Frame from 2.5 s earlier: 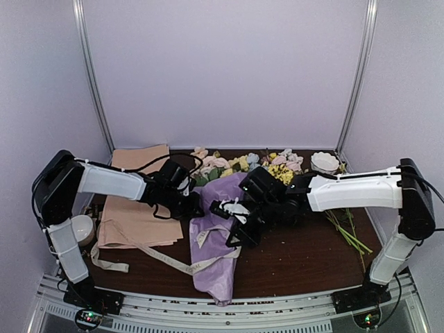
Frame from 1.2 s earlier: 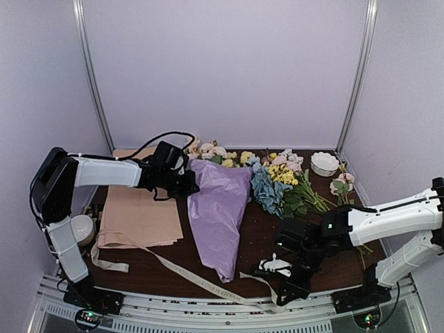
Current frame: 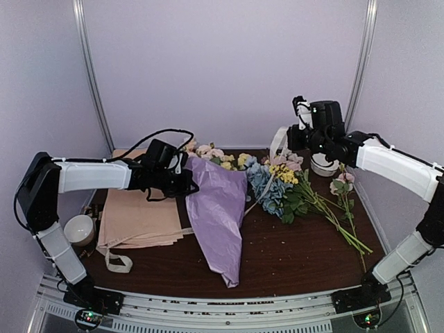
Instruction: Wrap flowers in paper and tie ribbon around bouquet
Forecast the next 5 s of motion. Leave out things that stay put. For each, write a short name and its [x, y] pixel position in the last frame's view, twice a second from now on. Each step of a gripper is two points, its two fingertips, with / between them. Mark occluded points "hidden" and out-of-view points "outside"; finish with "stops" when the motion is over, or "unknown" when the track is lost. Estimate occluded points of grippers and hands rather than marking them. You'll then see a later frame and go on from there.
bouquet in purple paper: [217, 205] [225, 212] [222, 214] stops
cream printed ribbon: [191, 228] [194, 229] [194, 232] [195, 234] [197, 234] [200, 234] [209, 234] [224, 233] [224, 231] [219, 227] [219, 226]
robot's left gripper: [198, 190]/[198, 190] [206, 209]/[206, 209] [196, 214]/[205, 213] [160, 211]/[181, 211] [124, 249]/[141, 249] [126, 256]/[126, 256] [187, 211]/[187, 211] [226, 222]/[226, 222] [223, 217]/[223, 217] [214, 205]/[214, 205] [214, 203]/[214, 203]
robot's right gripper: [288, 133]/[288, 133] [232, 145]/[232, 145] [206, 224]/[206, 224] [206, 230]/[206, 230] [208, 233]/[208, 233] [208, 233]/[208, 233] [207, 231]/[208, 231] [205, 219]/[205, 219] [198, 199]/[201, 198] [217, 184]/[222, 185] [218, 201]/[224, 200]

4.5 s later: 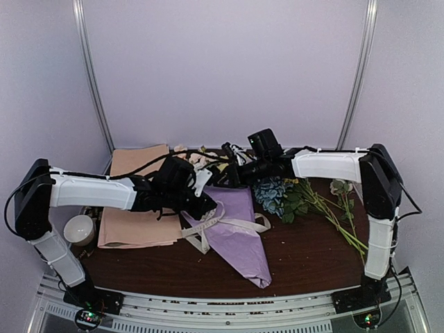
cream printed ribbon: [219, 227] [219, 226] [219, 226] [220, 226] [220, 223] [220, 222] [220, 219] [220, 215] [219, 212] [219, 213] [214, 218]
robot's left gripper: [215, 205]/[215, 205] [214, 203]/[214, 203] [210, 202]/[215, 206] [193, 238]/[203, 249] [196, 246]/[206, 258] [199, 244]/[199, 244] [204, 187]/[204, 187] [195, 170]/[213, 179] [175, 195]/[194, 204] [189, 207]/[189, 207] [184, 195]/[185, 196]
robot's right gripper: [214, 184]/[220, 185] [219, 200]/[225, 199] [219, 205]/[219, 205] [221, 206]/[221, 206] [221, 206]/[221, 206] [222, 206]/[223, 206] [222, 206]/[223, 206] [226, 208]/[226, 208] stops

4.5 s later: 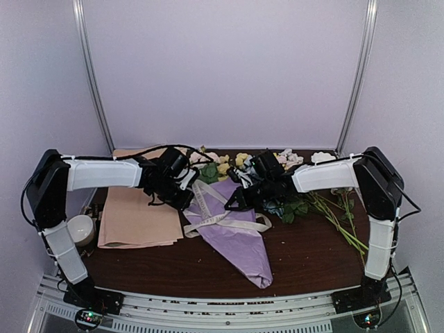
bouquet in purple paper: [222, 216] [217, 217] [211, 217] stops
cream printed ribbon: [219, 213] [215, 218] [210, 222] [207, 228] [205, 234] [203, 241] [202, 243] [202, 243] [201, 244] [199, 244] [197, 244]
robot's left gripper: [189, 206]/[189, 206] [186, 195]/[186, 195] [164, 210]/[168, 214] [182, 238]/[186, 245] [198, 241]/[205, 270] [200, 232]/[205, 253] [202, 239]/[202, 240] [206, 218]/[206, 218] [202, 214]/[202, 214] [194, 217]/[194, 217] [190, 223]/[190, 223]
robot's right gripper: [226, 207]/[226, 207] [226, 209]/[226, 209] [225, 217]/[225, 217] [225, 218]/[225, 217] [225, 218]/[225, 218] [223, 220]/[223, 220] [222, 224]/[223, 224] [219, 234]/[220, 234] [225, 205]/[231, 203] [217, 232]/[221, 228] [204, 236]/[211, 227]

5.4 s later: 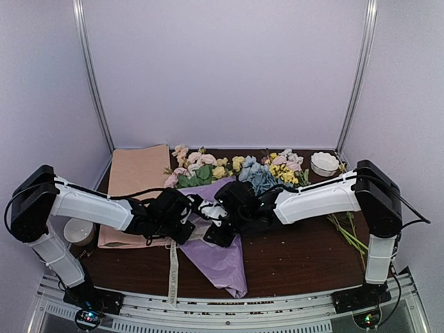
robot's left gripper: [189, 227]/[189, 227] [190, 227]/[190, 227] [192, 228]/[192, 228] [192, 226]/[192, 226] [192, 227]/[192, 227] [192, 227]/[192, 227] [192, 227]/[192, 227] [192, 228]/[192, 228] [192, 228]/[192, 229] [191, 229]/[192, 229] [182, 211]/[197, 222]
robot's right gripper: [205, 240]/[210, 231] [208, 242]/[213, 232] [205, 232]/[212, 219] [201, 248]/[206, 234] [214, 245]/[219, 229] [202, 245]/[208, 231] [205, 247]/[209, 237] [208, 244]/[213, 232] [205, 237]/[208, 231] [208, 234]/[208, 234] [212, 232]/[212, 232]

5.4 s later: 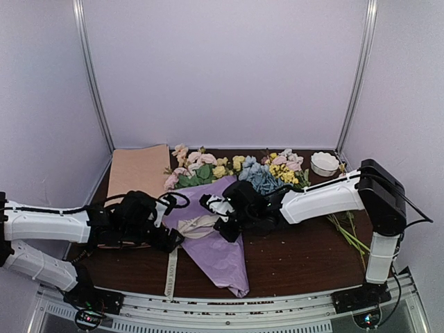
cream printed ribbon: [192, 239] [191, 238] [192, 240] [193, 239] [194, 237] [194, 236] [195, 236] [195, 235] [193, 230] [206, 212] [212, 214]
robot's left gripper: [165, 229]/[183, 239] [170, 249]/[180, 253] [161, 257]/[162, 257] [155, 256]/[164, 260] [160, 257]/[170, 260] [162, 264]/[171, 267] [160, 268]/[164, 270] [158, 271]/[158, 271] [153, 257]/[153, 257] [132, 220]/[133, 220] [98, 229]/[98, 229]
robot's right gripper: [215, 228]/[215, 228] [213, 224]/[214, 224] [224, 208]/[224, 207] [230, 203]/[230, 203] [232, 200]/[232, 200] [234, 191]/[234, 190] [234, 190]/[234, 190] [234, 188]/[235, 188] [231, 182]/[231, 182] [267, 152]/[267, 152] [364, 199]/[364, 199]

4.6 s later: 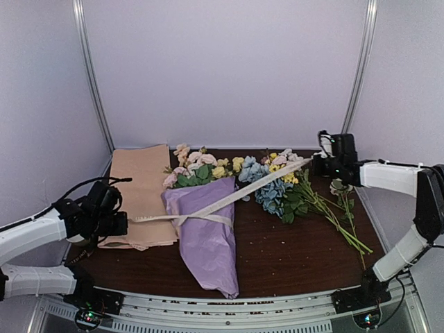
bouquet in purple paper: [205, 218] [203, 211] [202, 208] [201, 209] [200, 213] [199, 216] stops
cream printed ribbon: [212, 207] [212, 215] [212, 221] [212, 223] [212, 227] [211, 228] [216, 226] [224, 227] [226, 228] [231, 232] [235, 239]
robot's left gripper: [123, 225]/[123, 225] [93, 226]/[93, 226] [83, 228]/[83, 228] [81, 230]/[81, 230] [80, 224]/[80, 224] [103, 194]/[104, 194] [164, 144]/[164, 144] [181, 143]/[181, 143] [172, 144]/[172, 144] [160, 152]/[160, 152] [168, 247]/[180, 272]
robot's right gripper: [311, 162]/[311, 162] [370, 199]/[370, 199] [378, 202]/[378, 202] [379, 203]/[380, 204] [376, 200]/[376, 201] [333, 151]/[334, 151] [263, 220]/[278, 203] [212, 233]/[219, 205] [184, 220]/[187, 214] [186, 214]/[186, 214] [193, 207]/[193, 207]

